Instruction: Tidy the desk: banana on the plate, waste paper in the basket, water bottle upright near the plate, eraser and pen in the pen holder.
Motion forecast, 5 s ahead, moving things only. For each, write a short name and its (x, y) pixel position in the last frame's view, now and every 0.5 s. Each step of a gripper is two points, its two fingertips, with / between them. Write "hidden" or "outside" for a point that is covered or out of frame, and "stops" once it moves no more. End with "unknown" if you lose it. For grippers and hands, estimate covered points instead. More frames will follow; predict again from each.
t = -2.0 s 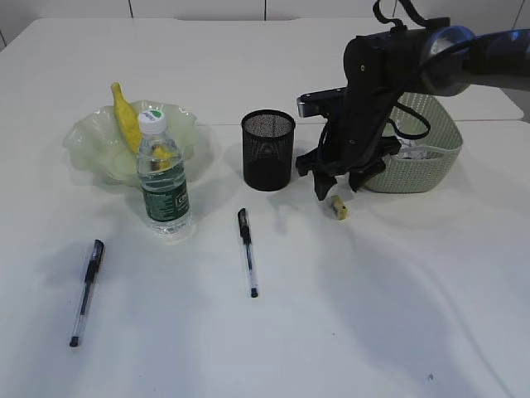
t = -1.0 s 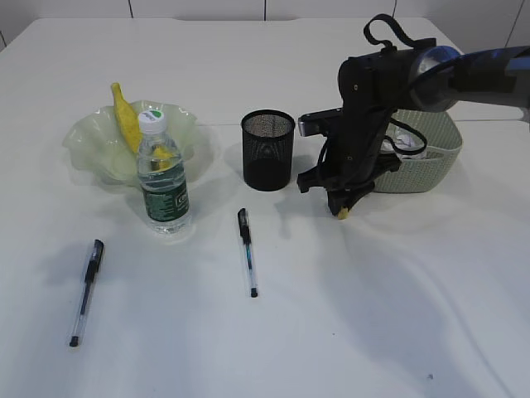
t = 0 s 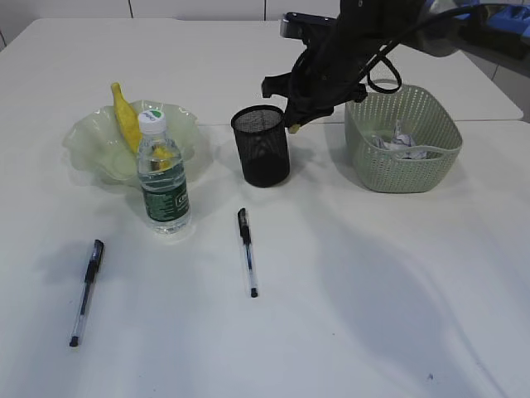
small yellow eraser: (293, 125) (298, 129) (304, 124) (287, 107) (281, 146) (277, 168) (277, 168) (277, 168) hidden hidden hidden
robot's right gripper: (288, 123)/(294, 123) (293, 130)/(299, 130) (301, 117)/(306, 116) (281, 99)/(287, 99) (265, 102)/(283, 104) (267, 118)/(289, 121) (282, 81)/(307, 84) (214, 92)/(246, 91) (207, 171)/(236, 169) (233, 232)/(261, 227) (235, 254)/(262, 250)

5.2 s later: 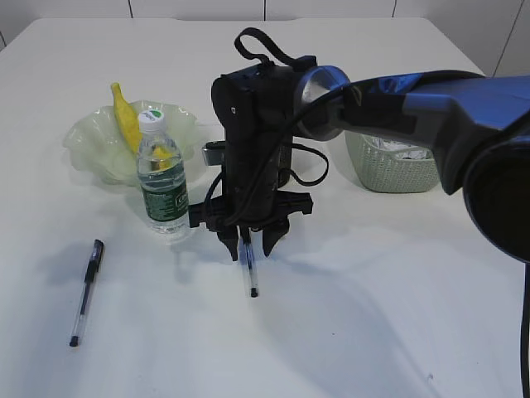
clear pen with black cap: (248, 252) (248, 252) (248, 252) (248, 252) (251, 246) (260, 230) (286, 219) (337, 186) (356, 112) (328, 72) (293, 55)
robot's right gripper: (235, 255)/(262, 251) (230, 242)/(256, 240) (232, 245)/(258, 243) (235, 250)/(256, 248) (244, 250)/(247, 250) (246, 239)/(250, 238) (275, 213)/(279, 212) (336, 182)/(340, 181) (348, 99)/(352, 98) (328, 78)/(331, 77) (295, 54)/(298, 53)

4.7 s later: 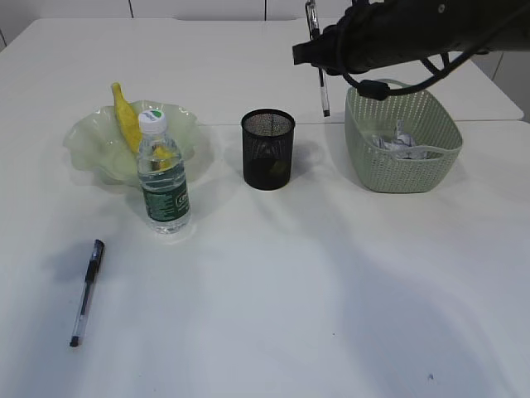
clear pen with black cap: (318, 58) (275, 54) (267, 69) (267, 82) (267, 93) (267, 108) (266, 124) (265, 133) stops
robot's left gripper: outside outside outside outside outside outside outside outside outside outside outside/(26, 211)
robot's right gripper: (315, 59)/(318, 59) (272, 60)/(276, 60) (266, 70)/(269, 69) (265, 84)/(268, 84) (264, 86)/(270, 86) (263, 85)/(271, 84) (262, 83)/(271, 82) (301, 115)/(311, 114) (445, 51)/(458, 50) (482, 121)/(495, 120) (503, 167)/(517, 165)

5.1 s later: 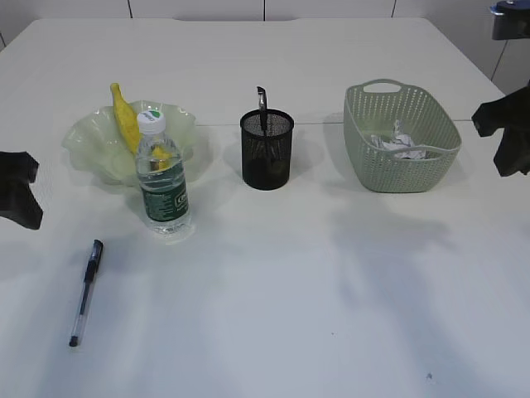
clear pen with black cap: (87, 293) (87, 293) (87, 293) (87, 293) (87, 293) (87, 293) (87, 293) (85, 293) (80, 295) (74, 275) (48, 226)
robot's left gripper: outside/(34, 221) (27, 230)/(65, 222) (67, 227)/(101, 220) (71, 245)/(104, 240) (75, 237)/(108, 231) (80, 251)/(113, 244) (80, 258)/(113, 252) (87, 257)/(104, 254) (92, 257)/(97, 256) (87, 235)/(92, 234) (61, 184)/(67, 183)
robot's right gripper: (503, 167)/(517, 165) (513, 166)/(527, 164) (519, 166)/outside stops

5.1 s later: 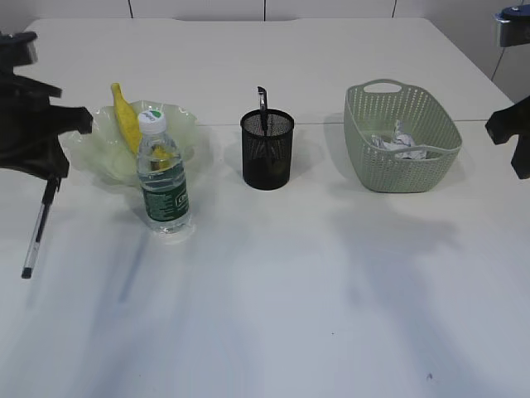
clear pen with black cap: (43, 218) (4, 117) (81, 114) (153, 77) (175, 62) (192, 55) (201, 55) (212, 48) (223, 41) (231, 36) (231, 36)
robot's left gripper: (54, 169)/(60, 168) (2, 77)/(8, 75) (98, 34)/(104, 33) outside outside outside outside outside outside stops
robot's right gripper: (522, 169)/outside (514, 171)/(528, 169) (515, 173)/(528, 170) (479, 175)/(492, 173) (409, 116)/(418, 114) (332, 112)/(336, 111) (314, 39)/(317, 40) outside/(312, 2) outside/(275, 7) (249, 11)/(261, 21) (203, 30)/(218, 40)

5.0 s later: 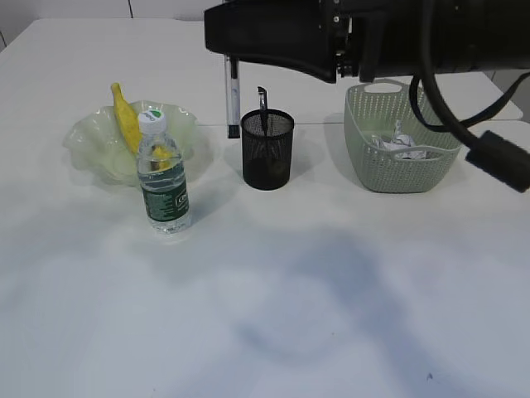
clear pen with black cap: (231, 36) (230, 37) (230, 37) (230, 37) (226, 38) (227, 37) (227, 37) (229, 36) (232, 35) (251, 34) (282, 85)
robot's right gripper: (203, 30)/(218, 40) (203, 2)/(218, 16) outside/(219, 13) (205, 5)/(215, 15) (208, 5)/(212, 8) (209, 5)/(212, 8) (209, 5)/(212, 8) (211, 6)/(214, 9) (212, 6)/(215, 9) (234, 18)/(238, 20) (274, 87)/(277, 87)

